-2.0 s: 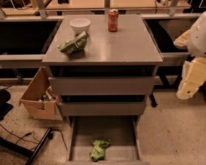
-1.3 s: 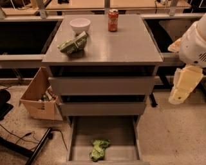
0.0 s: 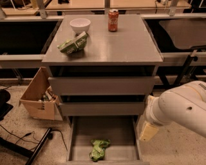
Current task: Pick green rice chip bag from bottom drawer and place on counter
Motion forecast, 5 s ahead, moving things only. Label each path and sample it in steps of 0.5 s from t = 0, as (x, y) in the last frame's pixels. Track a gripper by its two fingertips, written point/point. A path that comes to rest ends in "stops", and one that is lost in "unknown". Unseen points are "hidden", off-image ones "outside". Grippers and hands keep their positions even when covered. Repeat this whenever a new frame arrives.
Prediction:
robot gripper with yellow fingers: (143, 139)/(149, 97) (141, 136)/(150, 94) (131, 139)/(140, 100) (119, 143)/(128, 108) (113, 144)/(121, 112) (107, 145)/(115, 116) (103, 146)/(111, 118) (100, 146)/(108, 122) (98, 148)/(106, 127) (96, 151)/(103, 131) (93, 153)/(101, 134)

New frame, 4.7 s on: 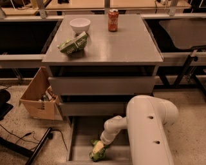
green rice chip bag: (99, 150) (99, 150) (98, 150) (98, 151) (97, 151) (96, 151) (96, 146) (101, 134) (114, 114) (126, 111) (137, 108)
robot gripper with yellow fingers: (95, 152)/(102, 133) (92, 153)/(100, 135) (89, 154)/(98, 137) (88, 153)/(95, 141) (90, 152)/(94, 146) (91, 151)/(93, 146) (91, 146)/(93, 142) (97, 134)/(99, 131) (112, 114)/(114, 110) (124, 112)/(125, 107) (136, 109)/(137, 104)

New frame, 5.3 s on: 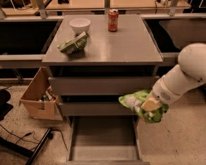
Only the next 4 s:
green rice chip bag: (145, 106) (144, 80) (140, 53) (130, 36) (122, 30) (122, 30) (123, 35) (118, 47) (118, 47)
robot gripper with yellow fingers: (143, 108)/(145, 102) (142, 81)/(143, 76) (137, 53)/(139, 49) (128, 36)/(130, 32) (120, 29)/(122, 26) (121, 30)/(123, 27) (119, 31)/(122, 25) (117, 34)/(125, 17) (119, 29)/(130, 10)

